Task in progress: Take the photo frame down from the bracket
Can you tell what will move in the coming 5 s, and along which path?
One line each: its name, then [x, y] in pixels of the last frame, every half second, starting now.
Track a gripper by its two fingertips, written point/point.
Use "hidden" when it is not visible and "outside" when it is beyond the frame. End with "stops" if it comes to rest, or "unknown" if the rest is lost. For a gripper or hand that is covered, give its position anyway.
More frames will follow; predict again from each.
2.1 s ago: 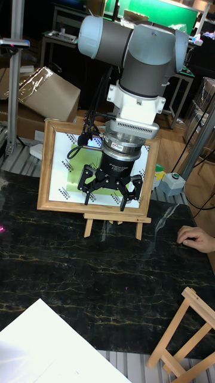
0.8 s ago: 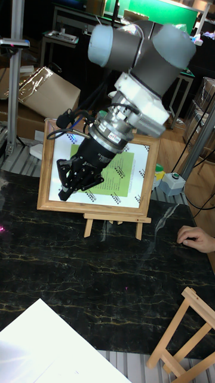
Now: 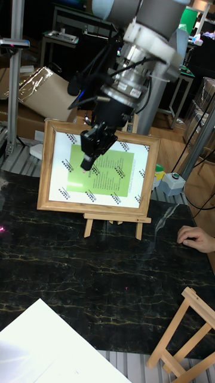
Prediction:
black two-finger gripper: [84, 169]/[87, 169] [91, 167]/[93, 166] [100, 165]/[102, 163] [108, 153]/[108, 147] [109, 136]/[108, 126] [103, 127]/[101, 119] [100, 127]/[98, 119] [99, 127]/[97, 119] [102, 126]/[98, 120] [105, 126]/[100, 121] [106, 128]/[101, 124]

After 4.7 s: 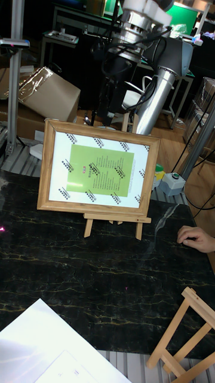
wooden photo frame: [97, 171] [97, 171] [97, 171] [97, 171] [98, 171] [98, 171] [99, 172] [101, 172] [103, 175] [106, 181] [108, 187]
small wooden easel: [120, 182] [120, 182] [120, 182] [120, 182] [120, 182] [120, 182] [120, 182] [121, 183] [122, 185] stops
black two-finger gripper: [106, 125]/[100, 121] [107, 130]/[101, 126] [107, 135]/[101, 130] [106, 139]/[100, 133] [106, 142]/[100, 136] [107, 146]/[102, 140] [104, 145]/[102, 141] [104, 144]/[103, 141] [106, 144]/[106, 141] [110, 147]/[109, 144] [113, 151]/[112, 147]

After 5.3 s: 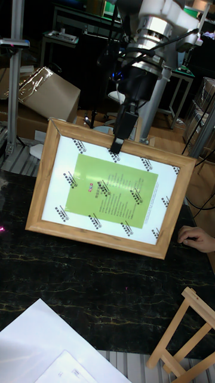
wooden photo frame: [109, 191] [108, 192] [106, 193] [106, 194] [105, 197] [102, 205] [100, 212] [100, 217] [101, 222] [101, 225] [99, 222]
black two-finger gripper: [115, 152]/[114, 149] [114, 153]/[113, 150] [113, 154]/[112, 150] [113, 154]/[112, 151] [112, 157]/[111, 153] [109, 163]/[108, 159] [107, 168]/[106, 164] [105, 177]/[105, 173] [103, 187]/[103, 183] [101, 193]/[102, 189] [101, 192]/[101, 188]

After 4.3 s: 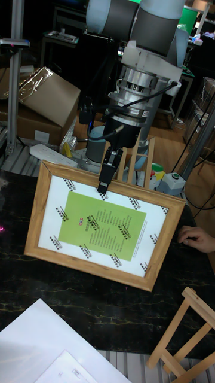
wooden photo frame: [101, 226] [100, 223] [98, 221] [99, 221] [101, 225] [104, 228] [105, 230] [107, 232] [107, 233] [109, 235] [109, 235]
black two-finger gripper: [101, 193]/[102, 189] [101, 192]/[102, 188] [101, 191]/[101, 187] [101, 192]/[102, 189] [103, 196]/[104, 192] [105, 199]/[105, 196] [106, 202]/[107, 198] [108, 204]/[108, 200] [109, 206]/[109, 200] [111, 209]/[110, 200] [111, 205]/[111, 195]

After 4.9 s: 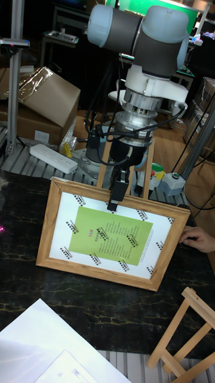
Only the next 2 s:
black two-finger gripper: [112, 210]/[111, 199] [111, 186]/[112, 179] [111, 161]/[113, 159] [113, 149]/[115, 148] [115, 140]/[118, 140]

